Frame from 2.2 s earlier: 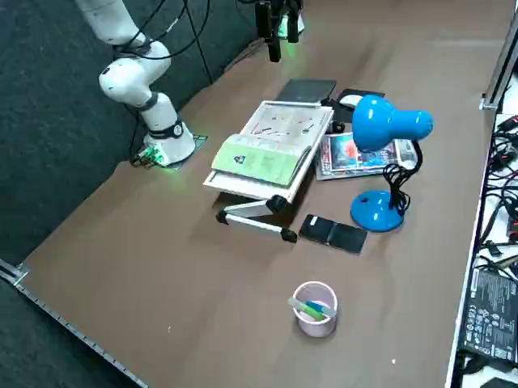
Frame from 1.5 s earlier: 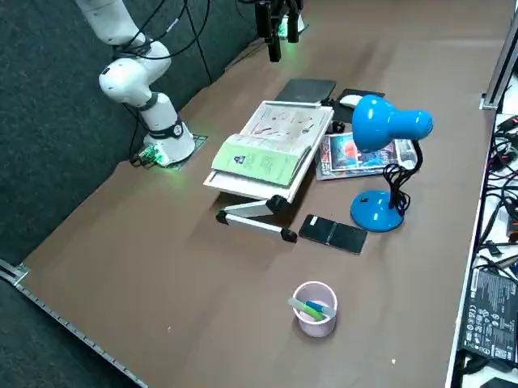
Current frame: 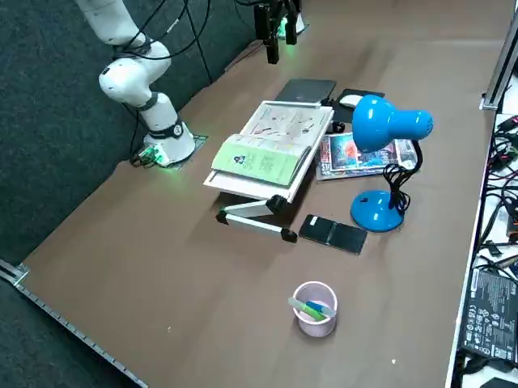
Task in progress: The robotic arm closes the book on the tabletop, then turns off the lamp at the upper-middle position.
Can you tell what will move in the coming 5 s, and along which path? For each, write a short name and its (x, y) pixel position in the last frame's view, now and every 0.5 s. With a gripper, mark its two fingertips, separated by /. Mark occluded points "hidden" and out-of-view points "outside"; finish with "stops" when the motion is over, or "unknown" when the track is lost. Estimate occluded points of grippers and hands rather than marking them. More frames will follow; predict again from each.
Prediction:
gripper: (272, 63)/(291, 45) (254, 69)/(275, 50) (226, 81)/(247, 56) (213, 107)/(231, 75) (218, 144)/(231, 110) (229, 169)/(237, 136) (239, 178)/(244, 147) (242, 181)/(247, 150) (243, 182)/(248, 152) (243, 183)/(248, 153) (247, 184)/(252, 154)

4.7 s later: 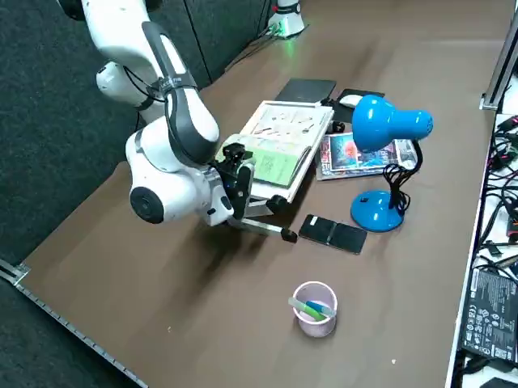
illustrated paperback book: (273, 143) (273, 143) (273, 142) (273, 141) (274, 140) (275, 137) (276, 133) (278, 129) (278, 125) (278, 120) (279, 119)
gripper: (244, 184)/(249, 154) (248, 183)/(253, 154) (252, 178)/(256, 148) (253, 176)/(257, 147) (255, 171)/(258, 141) (255, 165)/(257, 134) (255, 153)/(259, 121) (262, 140)/(267, 112) (267, 126)/(275, 99) (276, 114)/(287, 86) (298, 101)/(309, 75)

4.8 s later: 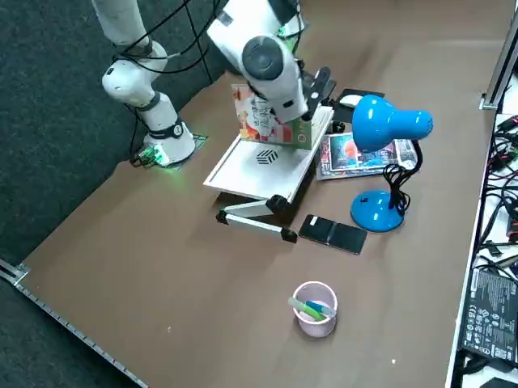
illustrated paperback book: (278, 118) (281, 120) (284, 121) (286, 122) stops
gripper: (287, 108)/(298, 81) (303, 97)/(316, 71) (304, 94)/(318, 70) (297, 89)/(313, 69) (295, 88)/(303, 80) (298, 101)/(299, 100) (298, 113)/(299, 112) (301, 110)/(304, 108) (299, 89)/(316, 77) (304, 85)/(325, 72) (312, 93)/(333, 81)

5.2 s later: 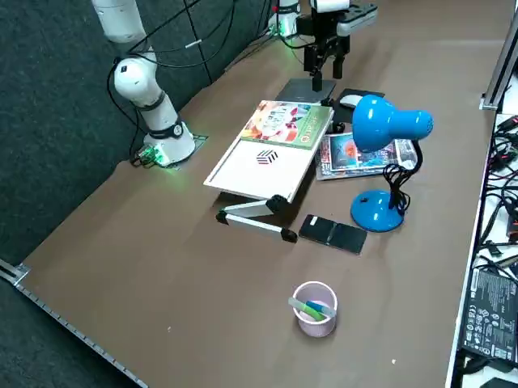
gripper: (318, 90)/(339, 78) (321, 90)/(341, 79) (329, 93)/(331, 92) (341, 114)/(342, 114) (358, 143)/(358, 143) (365, 164)/(366, 164) (368, 174)/(369, 174) (367, 182)/(367, 182) (367, 187)/(367, 186) (366, 191)/(366, 191) (367, 192)/(367, 192)

